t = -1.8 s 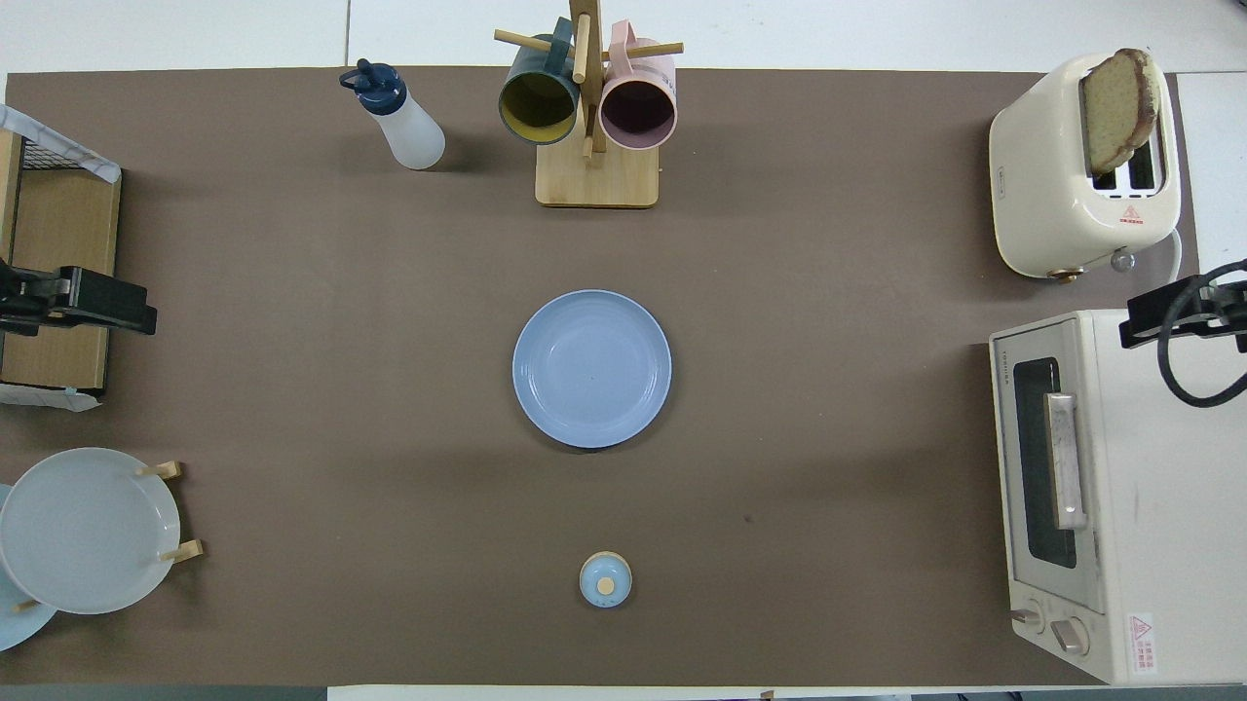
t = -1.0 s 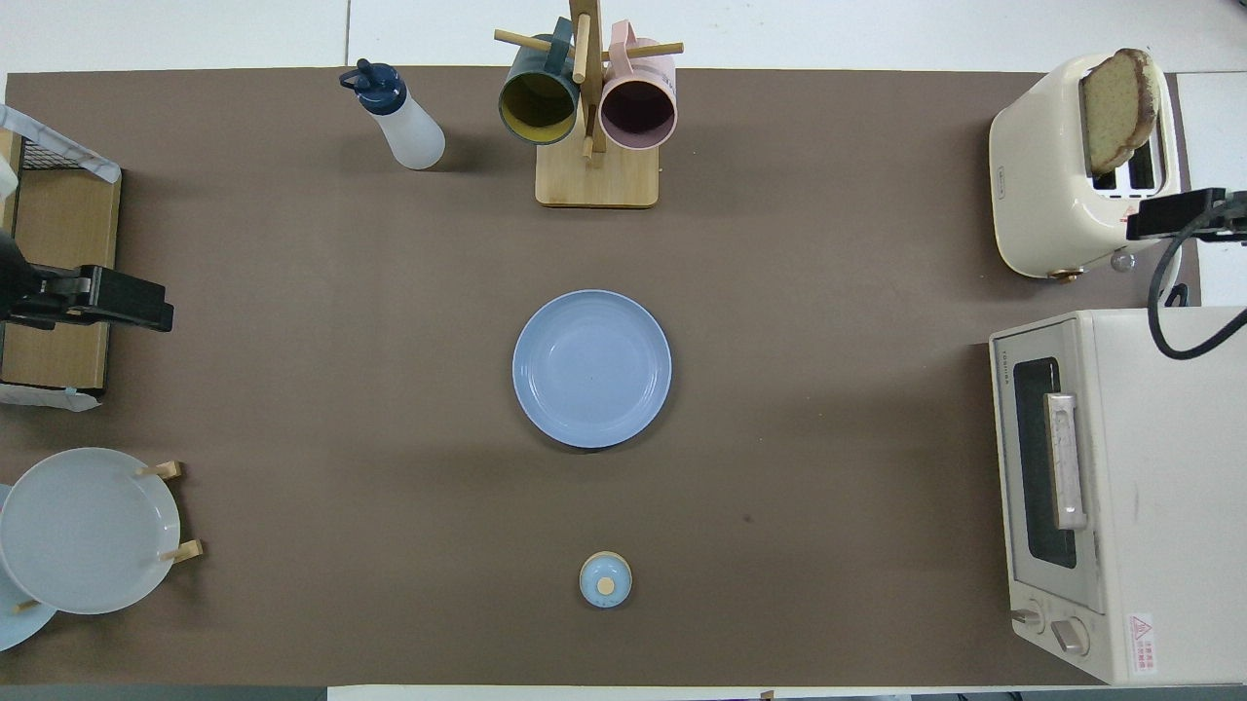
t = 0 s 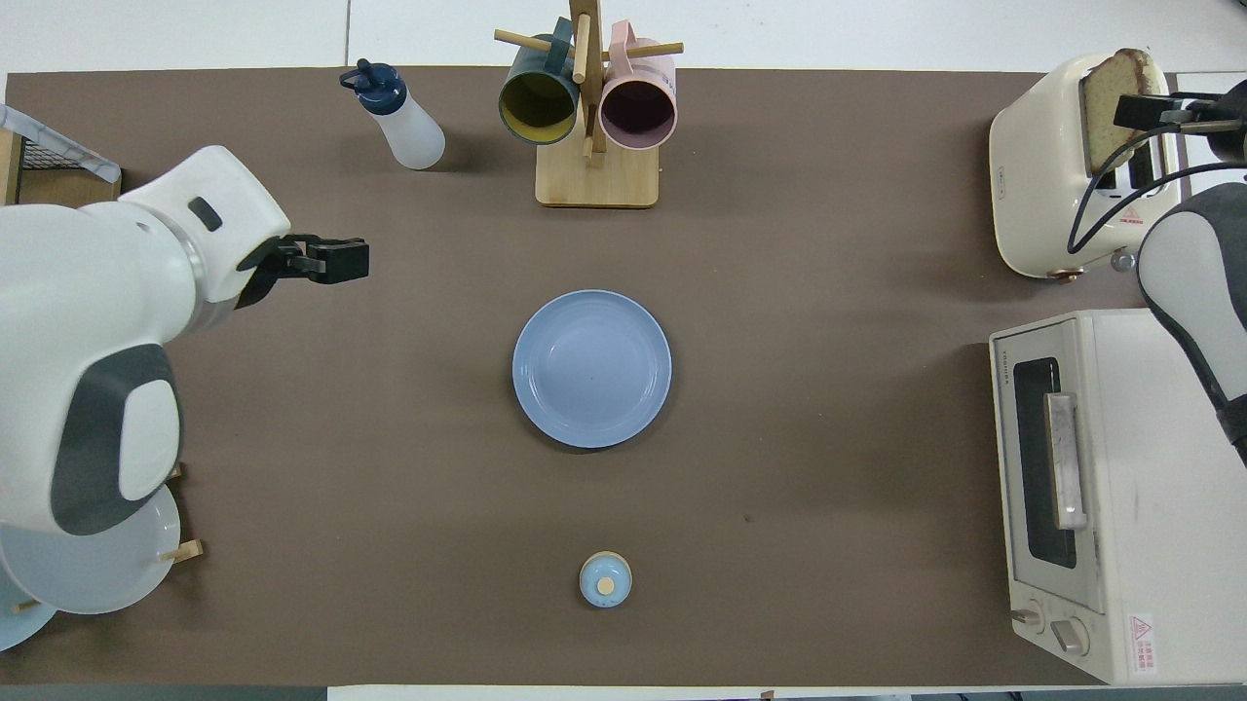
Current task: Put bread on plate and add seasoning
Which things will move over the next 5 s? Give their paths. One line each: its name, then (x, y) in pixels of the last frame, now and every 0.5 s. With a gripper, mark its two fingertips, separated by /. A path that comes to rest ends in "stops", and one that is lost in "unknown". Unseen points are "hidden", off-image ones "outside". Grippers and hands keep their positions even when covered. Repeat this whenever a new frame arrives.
slice of bread: (1116, 115) (1116, 115) (1140, 124) (1049, 171) (811, 266) (616, 353) (581, 371) (598, 375) (611, 378) stops
squeeze bottle with blue cap: (399, 121) (399, 121) (399, 121) (399, 121) (399, 121) (399, 121) (394, 112) (384, 103) (355, 82) (333, 73) (316, 80)
robot's left gripper: (358, 245)/(267, 234) (443, 239)/(366, 242) (457, 168)/(388, 179) (446, 135)/(379, 148) (432, 118)/(366, 132) (437, 114)/(370, 127) (436, 110)/(371, 122) (417, 104)/(379, 112) (378, 78)/(345, 86) (366, 70)/(330, 76) (330, 73)/(292, 70)
robot's right gripper: (1216, 100)/(1125, 100) (1168, 98)/(1128, 96) (1190, 94)/(1180, 95) (1098, 129)/(1090, 132) (824, 233)/(816, 234) (625, 342)/(618, 341) (596, 360)/(590, 360) (622, 366)/(617, 365) (653, 382)/(648, 382) (678, 381)/(631, 373) (727, 347)/(654, 329)

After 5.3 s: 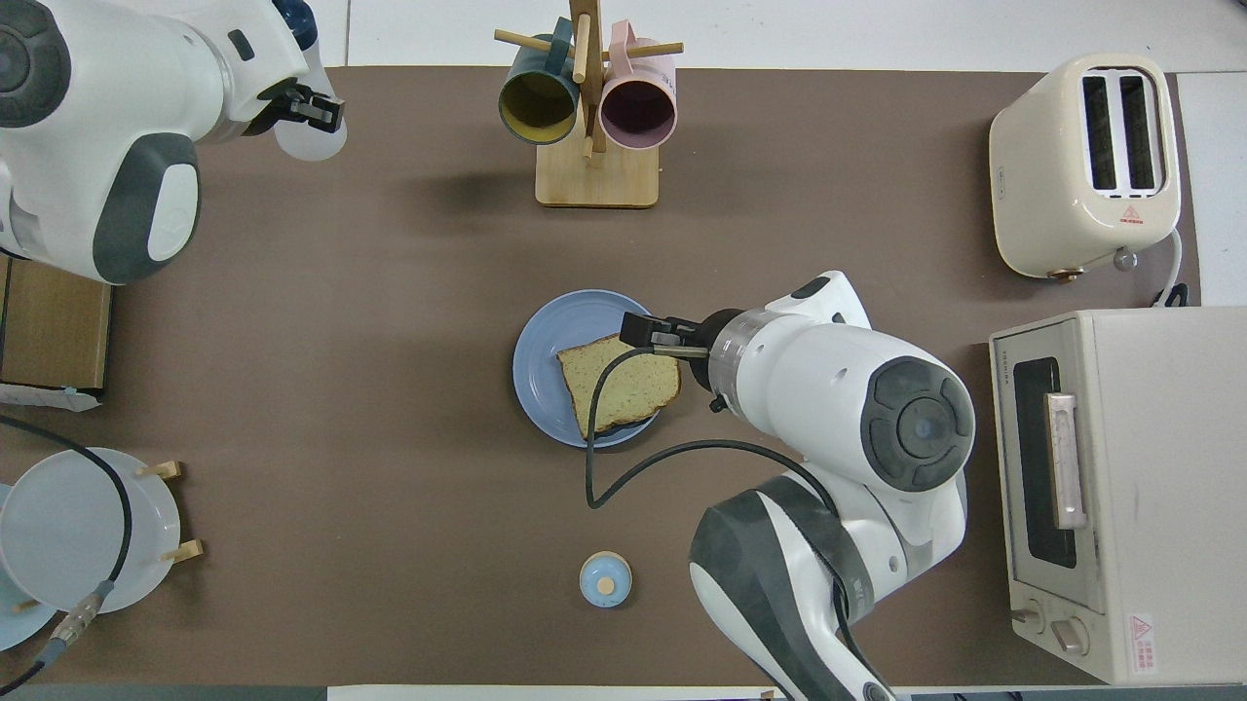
squeeze bottle with blue cap: (298, 82) (345, 217) (413, 321) (450, 351) stops
robot's left gripper: (327, 108)/(287, 93) (321, 253)/(296, 215) (421, 372)/(409, 330) (434, 387)/(424, 345) (441, 393)/(432, 350) stops
robot's right gripper: (714, 337)/(637, 324) (708, 362)/(624, 341) (657, 377)/(583, 348) (595, 375)/(540, 351) (557, 346)/(516, 324) (540, 338)/(504, 315) (538, 337)/(505, 317) (535, 335)/(509, 320) (525, 344)/(502, 331) (519, 338)/(509, 331) (526, 326)/(516, 319)

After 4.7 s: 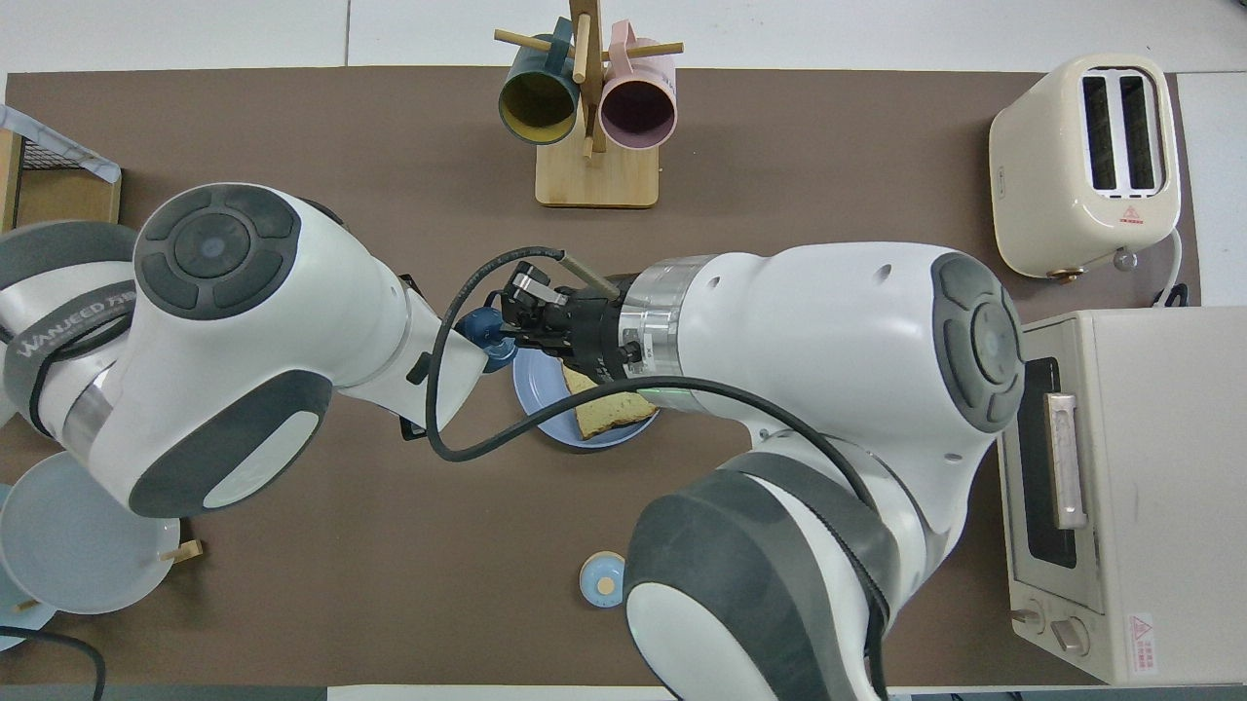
squeeze bottle with blue cap: (454, 350) (454, 349) (455, 352) (456, 355) (456, 356) (463, 357) (494, 359) (531, 359) hidden (485, 352) (496, 357)
robot's left gripper: (442, 391)/(434, 348) (443, 388)/(435, 345) (443, 394)/(435, 352) (441, 397)/(433, 354) (442, 397)/(433, 354) (435, 391)/(428, 348) (458, 392)/(454, 351) (478, 379)/(475, 339) (476, 378)/(475, 339) (451, 367)/(451, 328) (447, 372)/(449, 334)
robot's right gripper: (521, 332)/(512, 325) (526, 325)/(517, 317) (540, 303)/(532, 296) (572, 315)/(528, 276) (749, 293)/(675, 247) (993, 317)/(902, 303) (1162, 347)/(1055, 340) (1172, 353)/(1066, 347) (1178, 342)/(1074, 336) (1183, 341)/(1079, 334) (1195, 348)/(1090, 340)

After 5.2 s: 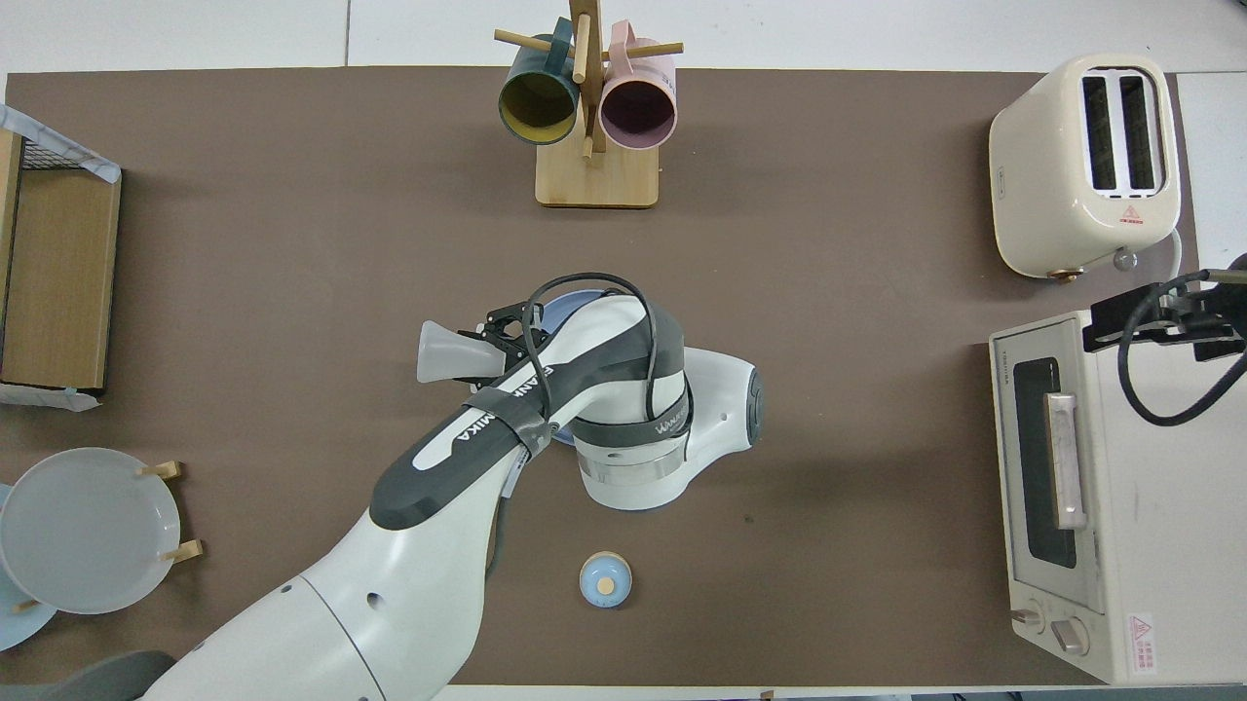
squeeze bottle with blue cap: (501, 358) (522, 339) (466, 305) (495, 319) (506, 330) (496, 327) (507, 330) (463, 248) (391, 140) (358, 78) (372, 89)
robot's left gripper: (459, 370)/(462, 333) (486, 340)/(499, 303) (426, 299)/(441, 262) (486, 320)/(507, 286) (434, 314)/(452, 279) (463, 325)/(483, 291) (472, 336)/(477, 298) (428, 282)/(398, 246) (397, 136)/(352, 120) (388, 82)/(350, 79) (395, 97)/(361, 89)

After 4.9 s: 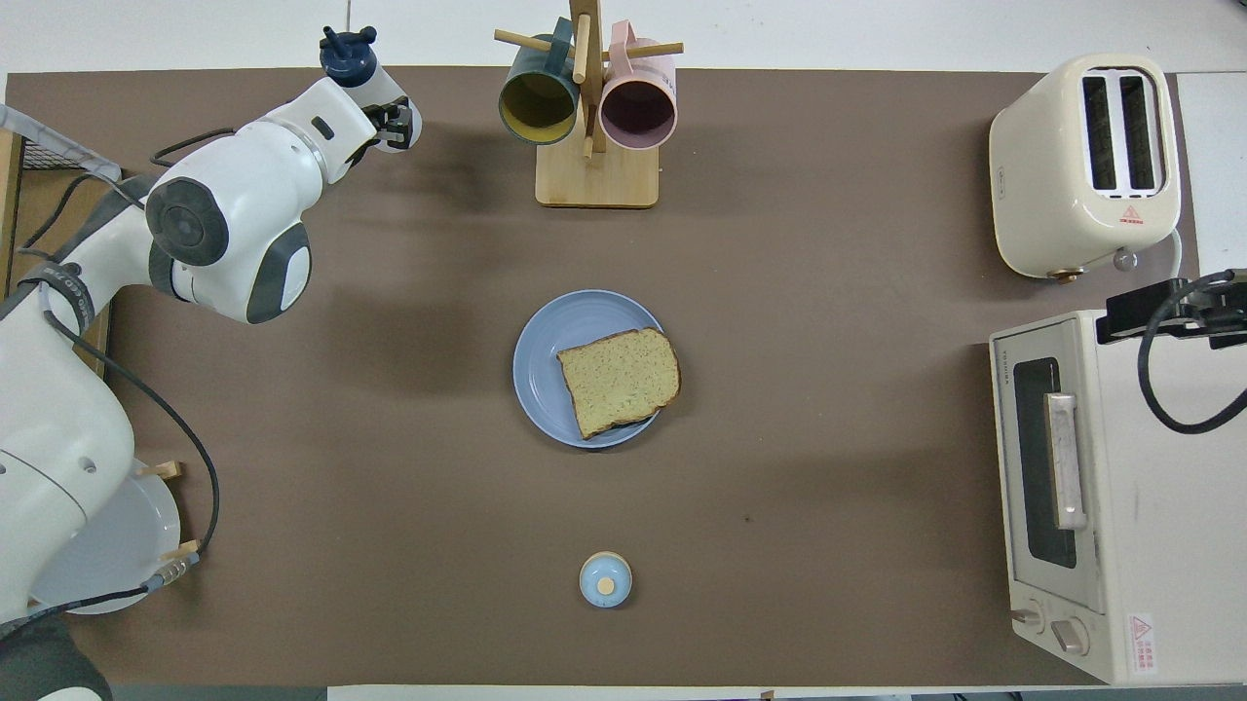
robot's left gripper: (399, 99)/(365, 92) (396, 92)/(362, 83) (402, 108)/(370, 98) (401, 107)/(371, 97) (416, 126)/(359, 107) (383, 151)/(320, 132) (366, 192)/(294, 165) (369, 216)/(287, 188) (309, 175)/(210, 154) (110, 202)/outside (111, 214)/outside

